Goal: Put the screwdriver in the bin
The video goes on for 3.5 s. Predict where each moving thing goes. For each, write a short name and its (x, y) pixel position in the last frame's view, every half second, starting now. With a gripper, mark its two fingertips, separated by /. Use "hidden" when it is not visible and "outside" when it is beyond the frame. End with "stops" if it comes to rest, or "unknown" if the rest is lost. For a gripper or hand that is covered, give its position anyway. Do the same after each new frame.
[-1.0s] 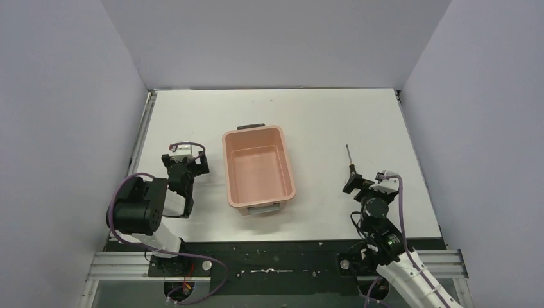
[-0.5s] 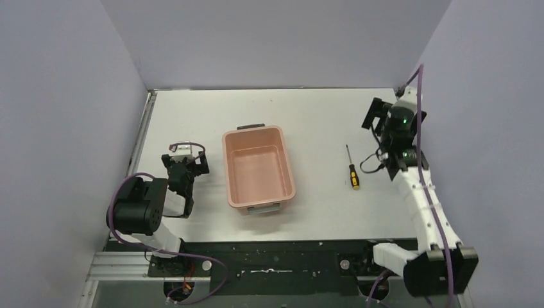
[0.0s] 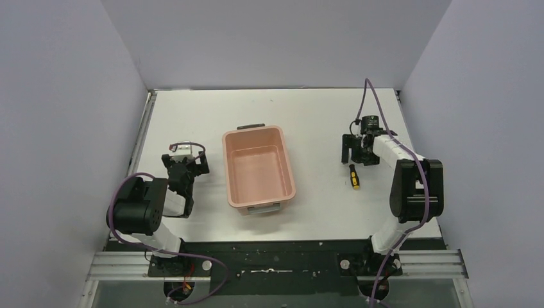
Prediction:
screwdriver with black and yellow handle: (352, 168) (355, 167) (323, 171) (291, 176) (263, 181) stops
right gripper: (345, 162)/(373, 163) (354, 170)/(360, 170) (322, 177)/(328, 176) (291, 183)/(297, 181) (263, 191)/(272, 188) (248, 186)/(271, 179) (288, 139)/(328, 134) (320, 134)/(366, 133)

